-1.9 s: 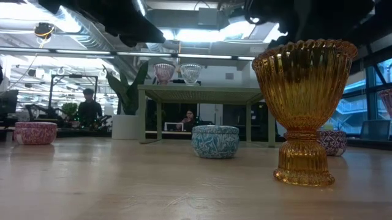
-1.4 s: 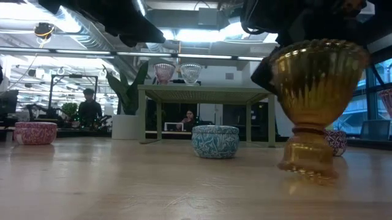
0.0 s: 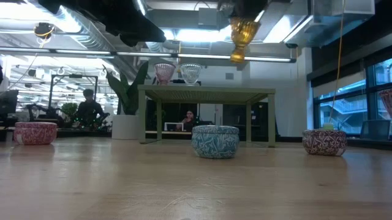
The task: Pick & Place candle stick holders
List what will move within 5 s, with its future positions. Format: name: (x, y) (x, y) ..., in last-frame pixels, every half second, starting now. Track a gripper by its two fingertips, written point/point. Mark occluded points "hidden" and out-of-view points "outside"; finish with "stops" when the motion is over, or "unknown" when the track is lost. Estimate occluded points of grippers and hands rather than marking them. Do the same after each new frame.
amber glass candle holder: (243, 38) (232, 55) (221, 71) (219, 75) stops
robot's right gripper: (238, 35)/(238, 35) (225, 55)/(225, 55) (220, 72)/(220, 72) (219, 75)/(219, 76) (218, 75)/(219, 77) (219, 76)/(220, 79) (216, 75)/(218, 78) (214, 74)/(215, 77) (214, 74)/(215, 76) (214, 64)/(215, 66) (231, 41)/(231, 46)

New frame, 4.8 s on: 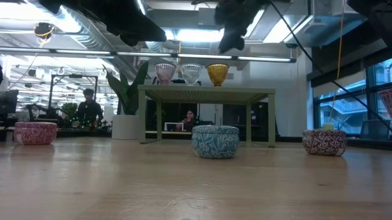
pink glass candle holder: (390, 108) (390, 108) (390, 108) (390, 108) (390, 108) (391, 107) hidden hidden hidden hidden (358, 41)
robot's left gripper: (165, 38)/(164, 35) (165, 38)/(164, 35) (160, 31)/(158, 28) (164, 29)/(163, 26) (170, 14)/(169, 12) stops
robot's right gripper: (220, 49)/(221, 52) (233, 25)/(232, 31) (269, 21)/(268, 27) outside/(389, 76) outside/(387, 98) outside outside/(391, 98) outside outside outside (369, 55)/(368, 56)

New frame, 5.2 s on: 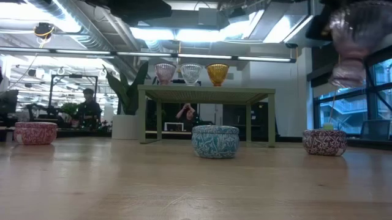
pink glass candle holder: (358, 41) (317, 47) (276, 53) (264, 60) (253, 66) (246, 72) (247, 77) (246, 77) stops
robot's right gripper: (348, 41)/(348, 41) (298, 48)/(298, 48) (277, 51)/(277, 51) (259, 52)/(259, 52) (250, 59)/(250, 59) (249, 71)/(249, 71) (248, 72)/(248, 72) stops

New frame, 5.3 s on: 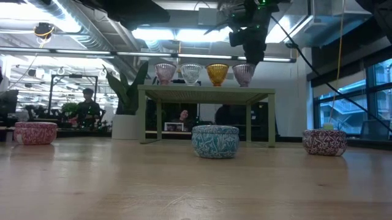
pink patterned candle tin: (36, 133) (36, 133) (36, 133) (36, 133) (36, 133) (36, 133) (36, 133) (36, 133) (36, 133) (37, 129) (41, 127)
robot's left gripper: (168, 18)/(167, 15) (168, 18)/(167, 15) (168, 18)/(167, 15) (167, 22)/(165, 19) (145, 59)/(144, 57) (112, 80)/(110, 77) (47, 97)/(42, 96) (34, 113)/(23, 115) (41, 115)/(35, 117) (41, 127)/(35, 131) (46, 127)/(41, 131)
robot's right gripper: (248, 72)/(248, 74) (245, 64)/(245, 65) (242, 41)/(243, 44) (240, 16)/(239, 21) (268, 9)/(264, 17) (279, 69)/(274, 75) stops

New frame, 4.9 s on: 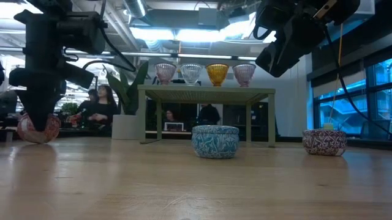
pink patterned candle tin: (39, 126) (49, 127) (49, 127) (40, 127) (21, 132) (22, 133) (20, 133) (19, 133) (25, 130) (59, 114) (128, 57)
robot's left gripper: (46, 127)/(41, 131) (55, 128)/(51, 130) (58, 128)/(55, 129) (57, 128)/(51, 130) (56, 129)/(49, 130) (46, 121)/(39, 122) (26, 123)/(17, 123) (23, 134)/(12, 137) (27, 135)/(19, 136) (64, 116)/(62, 114) (131, 61)/(134, 50)
robot's right gripper: (279, 68)/(273, 74) (279, 68)/(273, 74) (279, 68)/(273, 74) (279, 68)/(273, 73) (279, 68)/(273, 73) (279, 68)/(273, 73) (279, 68)/(272, 73) (279, 68)/(272, 73) (279, 68)/(272, 73) (286, 72)/(278, 77) (297, 79)/(289, 84)

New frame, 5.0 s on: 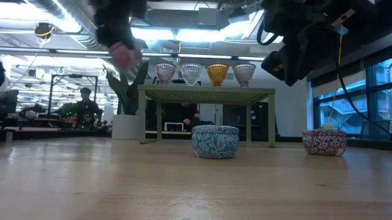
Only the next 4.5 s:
pink patterned candle tin: (126, 56) (157, 70) (159, 79) (162, 80) stops
robot's left gripper: (128, 62)/(131, 51) (163, 72)/(164, 68) (160, 82)/(161, 80) (163, 81)/(163, 80) (165, 76)/(161, 79) (166, 72)/(161, 77) (171, 65)/(162, 67) (206, 66)/(197, 52) (219, 85)/(216, 67) (218, 125)/(219, 114)
robot's right gripper: (297, 79)/(289, 84) (303, 82)/(296, 87) (302, 81)/(295, 86) (302, 81)/(295, 86) (302, 82)/(295, 86) (303, 82)/(295, 86) (295, 78)/(288, 83) (297, 78)/(290, 83) (354, 111)/(343, 116) (341, 110)/(332, 114)

